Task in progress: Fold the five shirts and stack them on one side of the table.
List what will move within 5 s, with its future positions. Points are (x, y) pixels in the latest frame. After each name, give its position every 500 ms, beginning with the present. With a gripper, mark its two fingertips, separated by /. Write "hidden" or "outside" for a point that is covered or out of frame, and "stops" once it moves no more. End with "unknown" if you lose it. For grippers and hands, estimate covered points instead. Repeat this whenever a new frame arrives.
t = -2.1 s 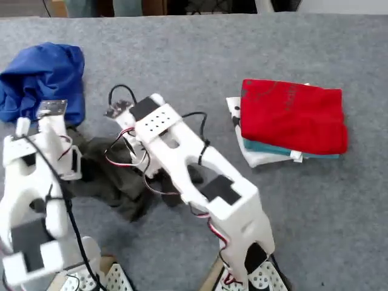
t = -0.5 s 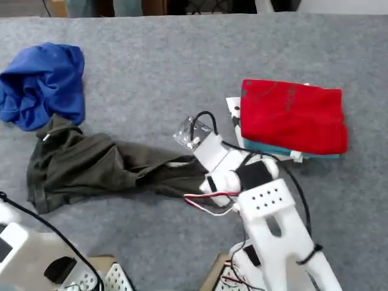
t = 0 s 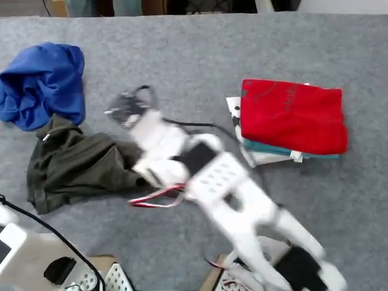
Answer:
dark olive printed T-shirt: (112, 167) (112, 167) (128, 157) (136, 152) (136, 152) (138, 153) (132, 173) (131, 177) (131, 182) (130, 185) (130, 187)
left gripper: outside outside outside (52, 191)/(29, 198) (63, 202)/(46, 207) (65, 206)/(59, 209) (53, 224)/(48, 227) outside outside outside (57, 205)/(43, 211)
right gripper: (141, 176)/(159, 156) (124, 181)/(132, 174) (150, 111)/(155, 107) (183, 89)/(191, 87) (189, 135)/(204, 129) (195, 172)/(206, 167) (206, 201)/(212, 198) (204, 190)/(215, 183) (201, 178)/(218, 168) (191, 167)/(209, 157) (176, 162)/(188, 157)

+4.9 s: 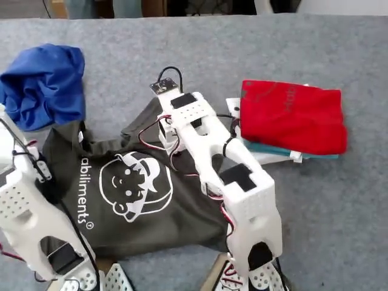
dark olive printed T-shirt: (130, 185) (130, 197) (130, 202) (129, 206) stops
left gripper: (58, 201)/(42, 207) (52, 221)/(44, 225) outside outside outside (49, 151)/(18, 167) (69, 135)/(36, 150) (74, 140)/(44, 150) (58, 150)/(37, 156) (32, 157)/(21, 162) (24, 168)/(19, 172)
right gripper: (174, 158)/(187, 152) (185, 181)/(193, 177) (191, 186)/(201, 182) (196, 187)/(209, 181) (196, 162)/(214, 154) (190, 145)/(209, 137) (185, 134)/(205, 127) (187, 133)/(206, 126) (191, 130)/(210, 124) (195, 126)/(214, 120) (190, 128)/(208, 122)

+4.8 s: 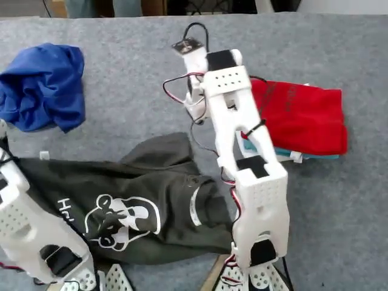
left gripper: (17, 162)/(12, 165) (33, 177)/(29, 181) (44, 187)/(39, 191) stops
right gripper: (198, 124)/(217, 118) (177, 134)/(195, 128) (164, 139)/(181, 133) (165, 136)/(183, 131) (171, 126)/(190, 121) (176, 149)/(190, 144) (173, 137)/(190, 132) (169, 146)/(183, 141) (167, 138)/(184, 132) (167, 134)/(184, 129) (173, 139)/(181, 136)

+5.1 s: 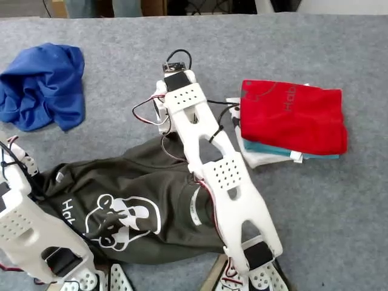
dark olive printed T-shirt: (126, 206) (126, 192) (136, 143) (171, 137) (175, 148) (178, 156) (180, 162) (177, 156) (171, 141) (148, 151) (144, 149)
left gripper: (44, 187)/(39, 191) (33, 174)/(28, 178) outside outside outside outside outside outside outside outside outside
right gripper: (174, 139)/(180, 138) (167, 104)/(173, 101) (196, 29)/(205, 26) (275, 25)/(291, 20) (280, 27)/(297, 22) (290, 34)/(309, 29) (302, 42)/(322, 36) (306, 34)/(328, 29) (307, 16)/(328, 11) (203, 3)/(215, 1) (179, 4)/(188, 3)

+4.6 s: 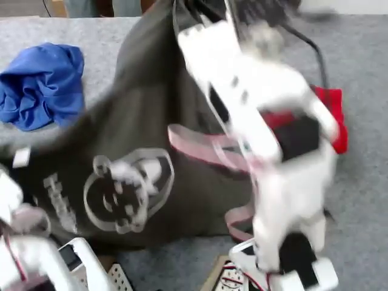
dark olive printed T-shirt: (142, 155) (145, 147) (147, 139) (151, 139) (158, 162) (155, 167) (155, 169) (155, 169) (155, 169) (155, 169) (154, 172)
left gripper: outside outside outside (55, 130)/(50, 132) (74, 187)/(69, 188) (69, 200)/(64, 200) (73, 212)/(69, 211) (84, 221)/(65, 212) (74, 198)/(52, 196) (63, 176)/(40, 181) (70, 176)/(48, 180)
right gripper: (177, 1)/(187, 0) (179, 5)/(188, 3) (182, 9)/(189, 7) (188, 24)/(194, 21) (211, 84)/(216, 81) (233, 154)/(238, 150) (250, 190)/(255, 187) (245, 204)/(262, 192) (222, 194)/(239, 182) (200, 184)/(216, 173) (199, 182)/(216, 169)

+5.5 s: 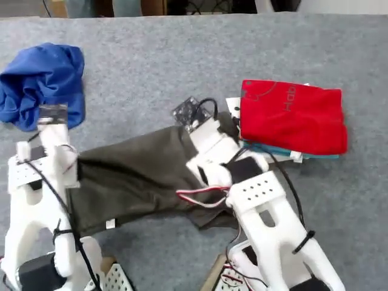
dark olive printed T-shirt: (153, 175) (150, 173) (148, 171) (148, 171) (147, 170) (143, 172) (141, 173) (140, 172) stops
left gripper: (76, 176)/(56, 179) (73, 191)/(57, 195) (71, 204)/(58, 208) (72, 212)/(62, 216) (73, 221)/(66, 224) (56, 216)/(42, 223) (48, 200)/(29, 210) (56, 181)/(39, 189) (54, 175)/(39, 183) (43, 174)/(26, 183) (31, 172)/(12, 182)
right gripper: (197, 181)/(215, 165) (199, 151)/(210, 143) (199, 132)/(207, 128) (199, 127)/(207, 124) (199, 123)/(206, 120) (198, 121)/(206, 118) (197, 115)/(209, 111) (199, 112)/(215, 106) (206, 132)/(218, 126) (212, 167)/(222, 156) (218, 203)/(225, 187)

